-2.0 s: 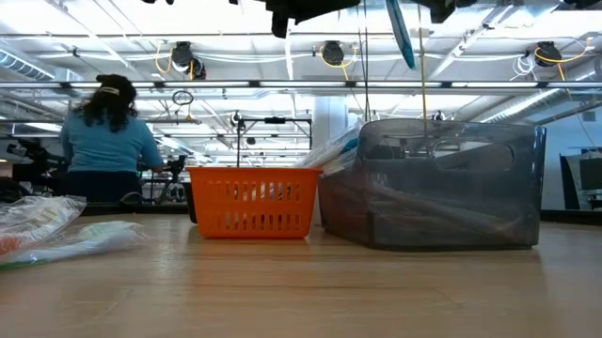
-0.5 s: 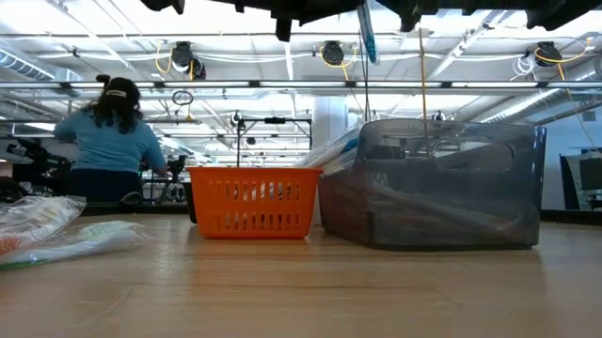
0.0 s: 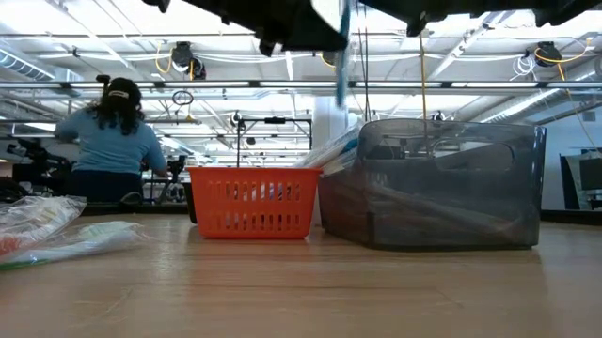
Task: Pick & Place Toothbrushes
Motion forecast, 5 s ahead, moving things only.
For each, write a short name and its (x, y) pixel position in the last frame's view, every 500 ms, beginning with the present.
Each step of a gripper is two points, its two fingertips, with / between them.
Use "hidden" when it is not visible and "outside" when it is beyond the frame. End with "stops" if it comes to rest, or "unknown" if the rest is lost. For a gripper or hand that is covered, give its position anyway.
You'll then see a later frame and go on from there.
blue wrapped toothbrush: (344, 34) (285, 74) (269, 99) (266, 105) (264, 108) (276, 112) (295, 142) (303, 160) stops
robot's left gripper: (345, 39)/(345, 39) (280, 90)/(280, 90) (258, 124)/(258, 124) (254, 139)/(252, 141) (255, 140)/(252, 142) (261, 133)/(258, 136) (264, 131)/(257, 137) (266, 129)/(260, 136) stops
robot's right gripper: outside (377, 6)/(376, 9) (376, 7)/(376, 10) (376, 7)/(375, 10) (376, 7)/(375, 10) (376, 7)/(376, 10) (379, 21)/(378, 24) (485, 64)/(477, 70) outside outside outside

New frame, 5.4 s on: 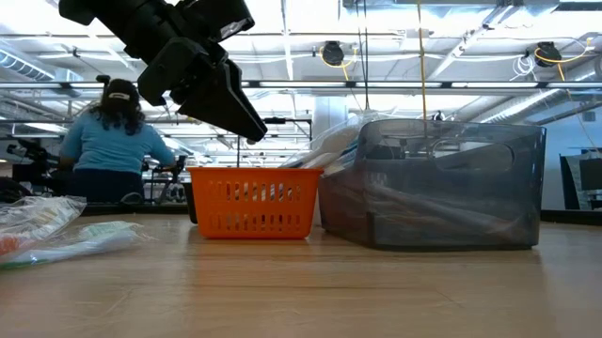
purple wrapped toothbrush: hidden hidden hidden (527, 41) (425, 6) (385, 11) (345, 16) (335, 16) (336, 19) (315, 58) (274, 100)
robot's left gripper: (266, 131)/(263, 135) (266, 130)/(263, 135) (268, 128)/(265, 133) (301, 79)/(305, 75) outside outside (330, 4)/outside outside (335, 7)/(335, 6) (320, 51)/(320, 51) (264, 107)/(264, 107)
robot's right gripper: outside outside outside (504, 10)/(504, 10) outside outside outside outside outside outside/(335, 4) (335, 5)/(335, 15)

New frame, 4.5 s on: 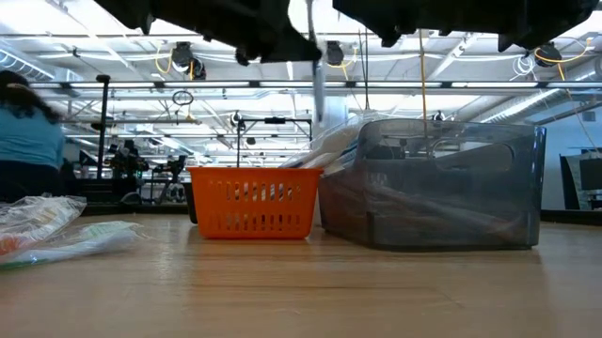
purple wrapped toothbrush: (315, 58) (274, 100) (233, 141) (233, 154) (250, 172) (261, 181) stops
black plastic basket: (230, 202) (230, 202) (230, 202) (223, 203) stops
robot's left gripper: (320, 51)/(320, 51) (264, 107)/(264, 107) (235, 148)/(235, 148) (229, 161)/(229, 161) (228, 171)/(233, 170) (229, 152)/(234, 148) (159, 139)/(163, 129) (88, 155)/(95, 140) (74, 201)/(83, 186) (67, 217)/(76, 199) (65, 239)/(74, 221)
robot's right gripper: outside/(335, 4) (335, 5)/(335, 15) (335, 14)/(335, 22) (335, 16)/(335, 24) (335, 17)/(335, 26) (335, 20)/(335, 29) (336, 26)/(335, 34) stops

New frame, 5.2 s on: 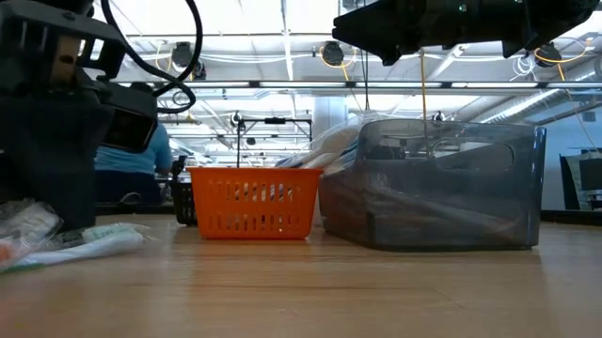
orange wrapped toothbrush: (11, 240) (20, 204) (57, 166) (197, 115) (284, 45) (324, 37) (329, 41) (332, 37) (345, 54) (347, 58) (356, 66)
robot's left gripper: (62, 258)/(69, 238) (72, 237)/(72, 236) (146, 112)/(146, 112) (229, 17)/(229, 17) outside outside outside outside outside outside (320, 3)/outside
robot's right gripper: (336, 26)/(335, 35) (336, 25)/(335, 34) (336, 27)/(335, 35) (337, 30)/(335, 39) (343, 15)/(338, 28) (342, 17)/(337, 30) (335, 37)/(333, 48) (335, 25)/(332, 35) (330, 48)/(328, 56) (329, 51)/(329, 52) (335, 62)/(335, 63)

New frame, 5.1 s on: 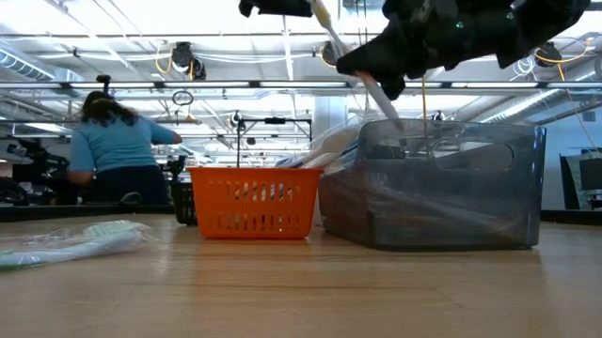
orange wrapped toothbrush: (358, 68) (383, 70) (405, 84) (421, 116) (435, 142) (435, 146) (433, 180) stops
grey translucent bin: (433, 185) (433, 185) (436, 185) (443, 186) (450, 187) stops
robot's left gripper: (314, 10)/(321, 3) (305, 20)/(315, 15) (301, 29)/(310, 26) (301, 30)/(309, 27) (301, 29)/(310, 25) (301, 29)/(310, 25) (300, 32)/(309, 28) (260, 68)/(265, 54) (185, 77)/(193, 49) (91, 174)/(105, 141) (39, 266)/(52, 230)
robot's right gripper: (340, 68)/(340, 69) (366, 71)/(365, 73) (371, 91)/(371, 93) (399, 130)/(399, 132) (406, 132)/(406, 145) (409, 120)/(406, 144) (405, 105)/(400, 133) (398, 79)/(389, 103) (393, 84)/(386, 105) (393, 86)/(386, 106) (394, 90)/(387, 109)

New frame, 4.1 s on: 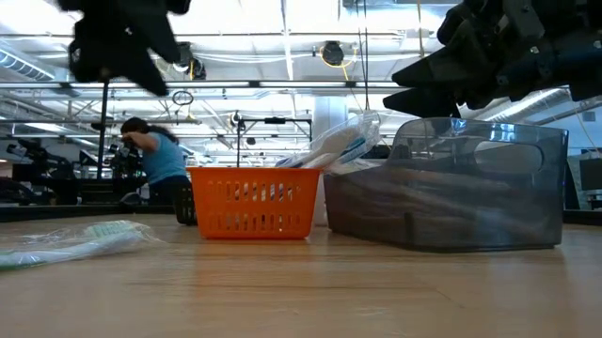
green wrapped toothbrush: (60, 251) (60, 252) (60, 253) (60, 253) (81, 214) (139, 152) (262, 88) (309, 57) (328, 38) (340, 41) (344, 39)
robot's left gripper: (170, 91)/(179, 59) (95, 173)/(109, 138) (34, 281)/(47, 244) (22, 293)/(23, 292) (92, 219)/(92, 219) (190, 94)/(190, 94) (288, 34)/(288, 34) outside outside (333, 5)/(333, 5) (335, 5)/(335, 5)
robot's right gripper: (393, 84)/(386, 105) (393, 86)/(386, 106) (395, 92)/(387, 111) (394, 94)/(388, 112) (395, 95)/(388, 113) (395, 95)/(388, 114) (391, 78)/(385, 100) (379, 59)/(375, 81) (366, 49)/(367, 68) (351, 42)/(353, 59) (348, 40)/(350, 58)

